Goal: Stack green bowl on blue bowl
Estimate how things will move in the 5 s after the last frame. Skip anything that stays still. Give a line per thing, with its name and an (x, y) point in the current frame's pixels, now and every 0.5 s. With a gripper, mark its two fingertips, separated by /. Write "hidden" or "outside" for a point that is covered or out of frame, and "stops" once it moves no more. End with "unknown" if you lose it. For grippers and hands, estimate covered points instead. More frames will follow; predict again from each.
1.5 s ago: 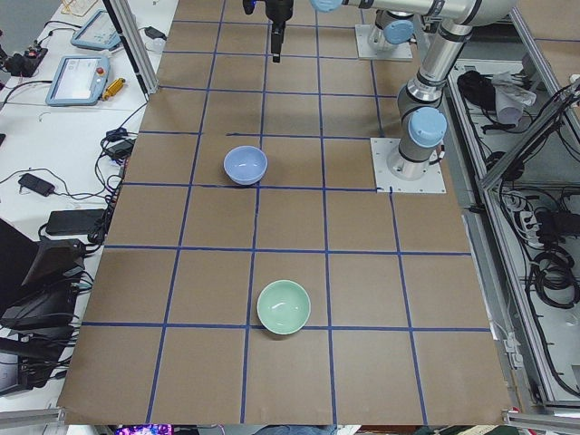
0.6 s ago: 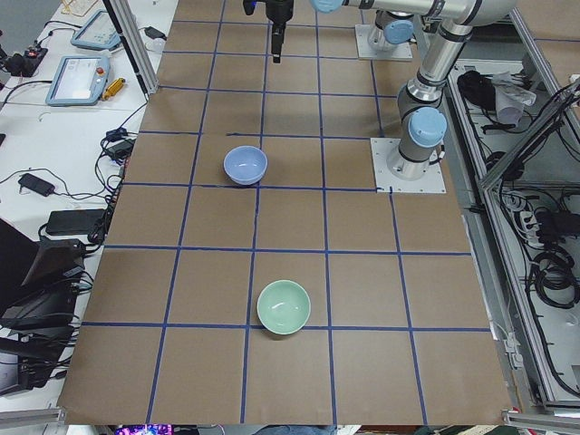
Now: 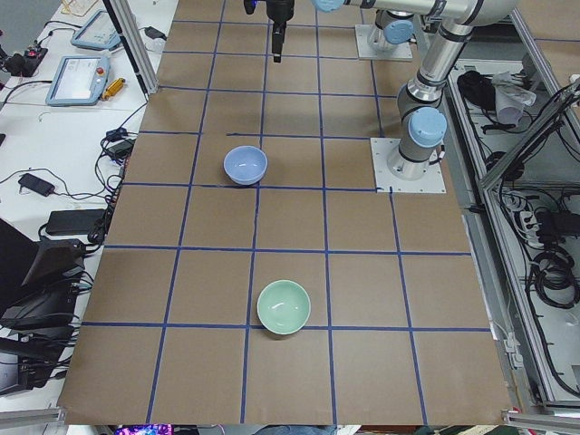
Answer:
robot's left gripper: (277, 63)/(280, 45) (275, 72)/(281, 55) (274, 103)/(282, 84) (275, 139)/(288, 117) (286, 176)/(302, 152) (300, 228)/(320, 204) (302, 279)/(328, 262) (293, 300)/(322, 290) (291, 303)/(320, 299) (292, 303)/(321, 301) (292, 306)/(318, 304)

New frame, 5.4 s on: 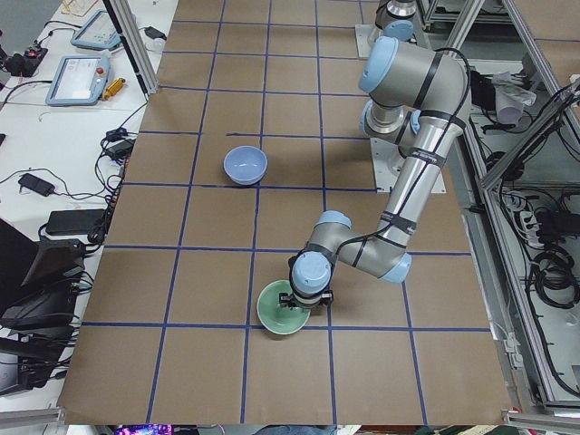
green bowl: (284, 307) (282, 306) (280, 305) (279, 304) (279, 304) (278, 301) (276, 290) (265, 238) (254, 186) (245, 139) (245, 147)
robot's left gripper: (292, 306)/(317, 304) (293, 305)/(313, 304) (302, 303)/(306, 303) (303, 303)/(305, 303) (303, 303)/(305, 303) (303, 303)/(305, 303) (302, 291)/(304, 291) (280, 239)/(282, 239) (264, 168)/(266, 168) (268, 141)/(269, 142) (263, 144)/(264, 144)

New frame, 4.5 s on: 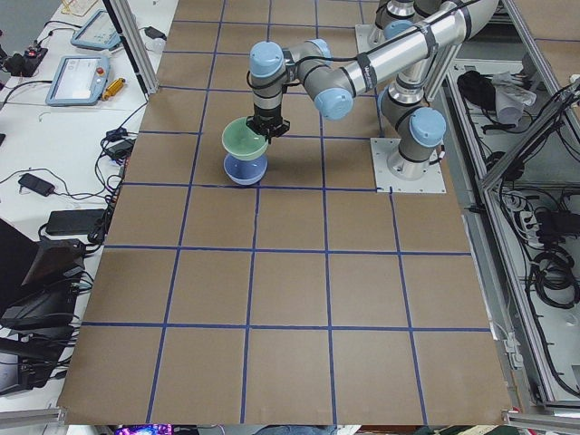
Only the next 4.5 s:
green bowl: (245, 139) (245, 146) (245, 154) (245, 162) stops
robot's left gripper: (268, 142)/(270, 142) (263, 143)/(265, 143) (266, 152)/(268, 152) (267, 154)/(269, 154) (253, 146)/(277, 147) (244, 117)/(270, 114) (253, 89)/(277, 81) (261, 82)/(279, 68) (275, 76)/(282, 59) (281, 74)/(283, 56)

